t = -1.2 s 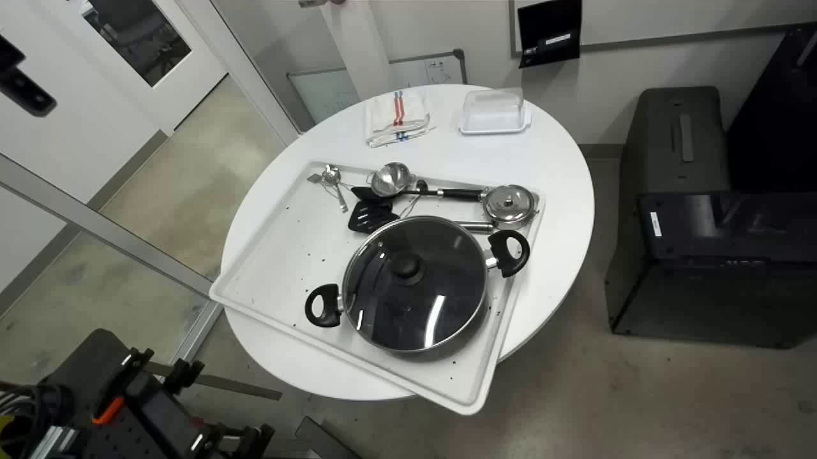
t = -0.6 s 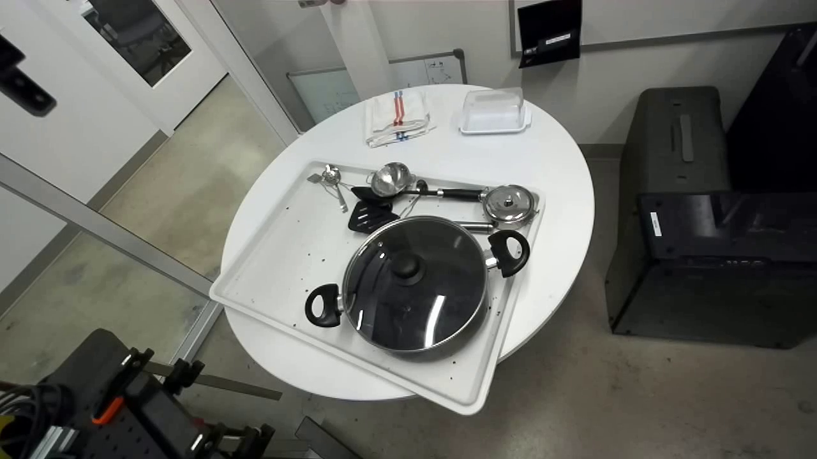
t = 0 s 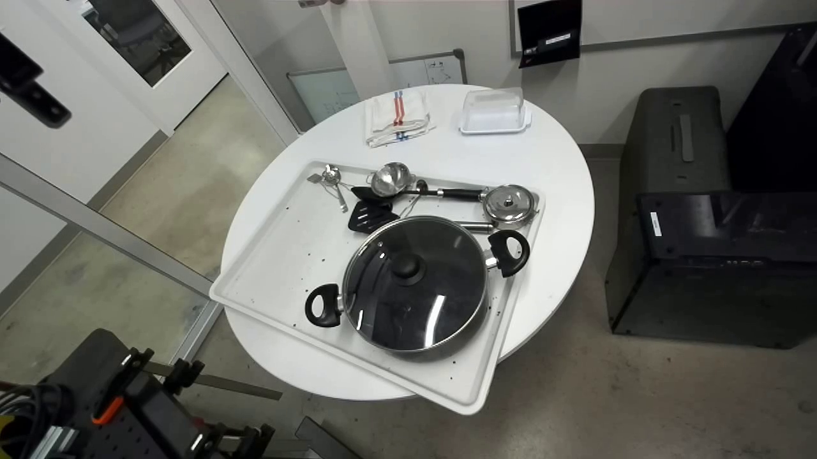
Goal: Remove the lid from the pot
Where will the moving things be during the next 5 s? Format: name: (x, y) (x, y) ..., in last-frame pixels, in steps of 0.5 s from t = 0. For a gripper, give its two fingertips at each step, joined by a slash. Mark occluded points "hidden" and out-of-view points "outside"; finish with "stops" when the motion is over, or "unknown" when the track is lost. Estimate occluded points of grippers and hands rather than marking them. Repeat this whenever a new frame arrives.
gripper: (63, 120)/outside (151, 168)/(101, 143) (242, 204)/(213, 168) (297, 243)/(281, 200) (345, 266)/(335, 221) (379, 293)/(373, 249) (405, 296)/(400, 253) (414, 287)/(407, 247) (409, 283)/(403, 245) (413, 276)/(411, 254) (409, 274)/(406, 252)

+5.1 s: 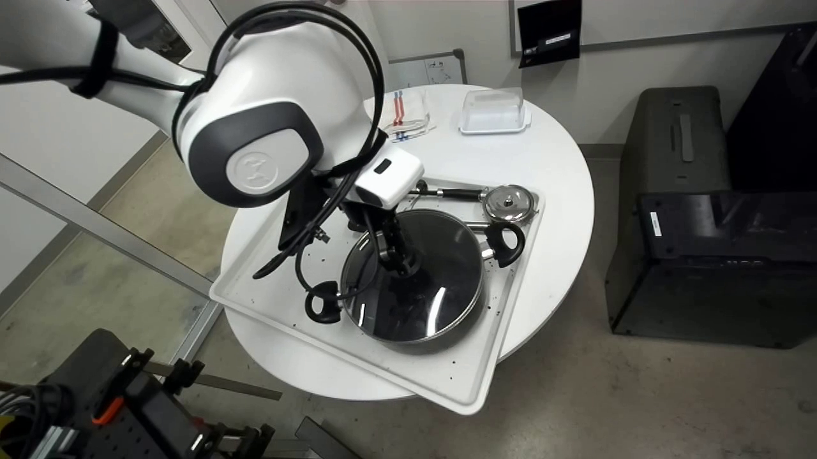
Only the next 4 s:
glass lid with black knob: (411, 275) (386, 258) (363, 227) (328, 212) (304, 212) (296, 225) (299, 236) (303, 248) (305, 255)
gripper: (407, 274)/(404, 252) (380, 257)/(376, 234) (359, 223)/(353, 203) (321, 199)/(312, 187) (297, 200)/(287, 193) (288, 215)/(278, 210) (282, 232)/(271, 228) (291, 245)/(280, 242) (305, 243)/(293, 240)

